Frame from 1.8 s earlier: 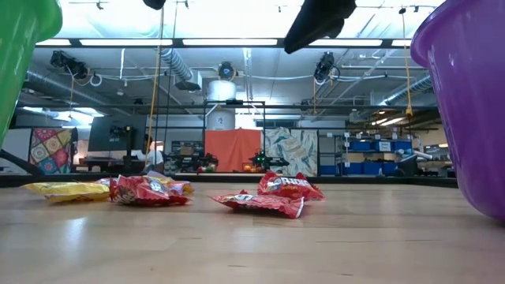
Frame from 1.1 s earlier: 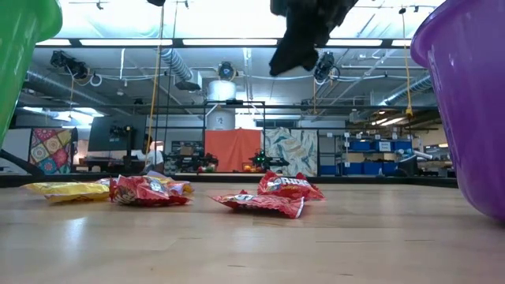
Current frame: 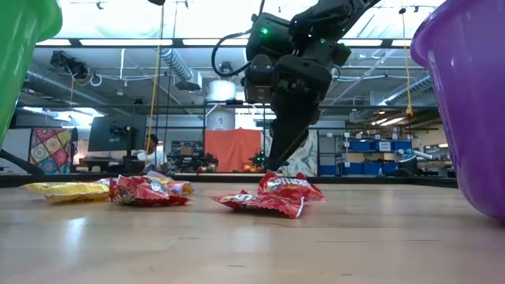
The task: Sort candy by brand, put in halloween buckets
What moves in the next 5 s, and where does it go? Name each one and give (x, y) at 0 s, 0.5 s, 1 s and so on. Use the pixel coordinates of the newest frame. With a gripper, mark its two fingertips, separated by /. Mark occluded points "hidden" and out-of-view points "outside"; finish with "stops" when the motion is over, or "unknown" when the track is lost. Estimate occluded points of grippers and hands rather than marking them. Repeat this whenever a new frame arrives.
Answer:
red Skittles packet: (290, 188) (290, 188) (285, 184) (281, 180) (292, 131) (335, 18) (395, 0) hidden hidden hidden hidden
robot's left gripper: outside outside outside outside outside outside (227, 26)/(231, 19) (222, 46)/(224, 40) (192, 22)/(193, 11) (188, 12)/outside (186, 8)/outside
robot's right gripper: (271, 157)/(271, 168) (265, 160)/(266, 169) (270, 178)/(271, 186) (267, 180)/(267, 180) (264, 135)/(264, 135) (314, 3)/(314, 4) outside outside outside outside outside

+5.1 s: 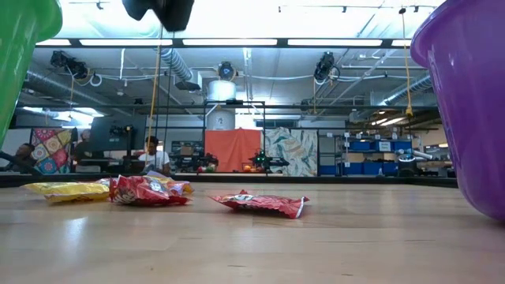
robot's left gripper: (185, 10)/outside (171, 23)/(175, 18) (170, 22)/(174, 15) (169, 20)/(174, 13) (171, 17)/(176, 9) (166, 26)/(168, 16) (160, 34)/(162, 27) (156, 67)/(159, 67) (190, 57)/(188, 47) (195, 79)/(195, 71) (189, 92)/(188, 85)
robot's right gripper: outside outside outside outside outside outside outside outside outside (401, 2)/(404, 7) (407, 3)/(409, 7)

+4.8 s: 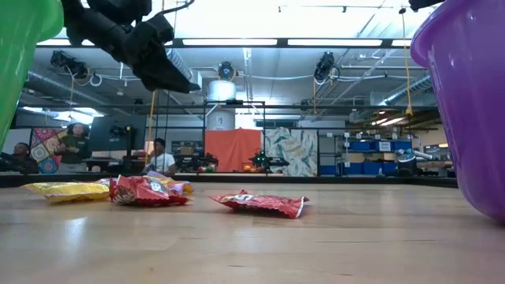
robot's left gripper: (189, 92)/(189, 85) (189, 92)/(190, 86) (182, 102)/(184, 96) (168, 130)/(168, 119) (193, 145)/(193, 136) (197, 143)/(195, 132) (192, 149)/(190, 139) (186, 153)/(184, 144) (187, 156)/(184, 139) (175, 199)/(174, 186) (163, 199)/(163, 188)
robot's right gripper: (408, 2)/(410, 8) (406, 3)/(409, 6) (406, 2)/(409, 7) (402, 1)/(403, 5) (402, 3)/(403, 7) outside outside stops

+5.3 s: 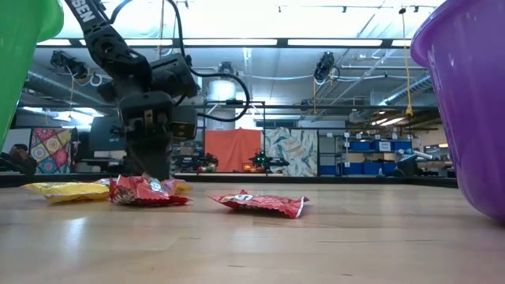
yellow candy packet: (166, 186) (226, 105) (285, 25) (371, 0) hidden hidden hidden hidden hidden hidden hidden
robot's left gripper: (163, 196)/(163, 194) (221, 139)/(221, 138) (291, 3)/(291, 2) outside outside outside outside (252, 119)/(244, 100) (179, 136)/(174, 126) (124, 171)/(122, 166) (117, 187)/(117, 184)
robot's right gripper: outside outside outside outside outside outside outside outside/(376, 2) stops

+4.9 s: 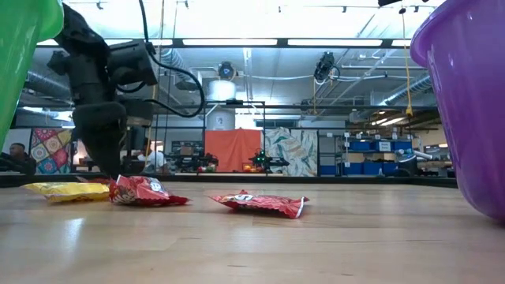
red candy packet: (106, 185) (119, 187) (123, 187) (120, 186) (127, 187) (143, 166) hidden hidden hidden hidden hidden
robot's left gripper: (116, 185)/(116, 182) (126, 182)/(127, 179) (129, 179)/(129, 177) (124, 184)/(127, 173) (126, 191)/(130, 186) (137, 180)/(138, 178) (190, 100)/(189, 94) outside outside outside (90, 17)/outside
robot's right gripper: (376, 1)/(377, 4) (376, 1)/(377, 4) (375, 1)/(376, 5) (372, 15)/(372, 18) (371, 15)/(371, 19) (368, 12)/(369, 15) (369, 11)/(369, 15) (369, 11)/(369, 15) (368, 10)/(369, 15) (368, 10)/(369, 14) (365, 5)/(365, 10)

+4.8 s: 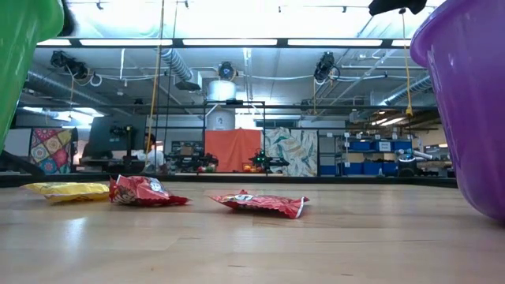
robot's left gripper: outside (180, 69)/(177, 52) (172, 124)/(175, 116) (118, 139)/(117, 130) (206, 109)/(207, 96) (250, 74)/(253, 65) (258, 142)/(260, 136) (244, 182)/(243, 169) (243, 186)/(242, 172) (251, 204)/(252, 192) (242, 205)/(240, 195)
robot's right gripper: (368, 9)/(368, 14) (366, 12)/(366, 16) (367, 13)/(367, 16) outside/(379, 5) outside outside outside outside outside outside outside

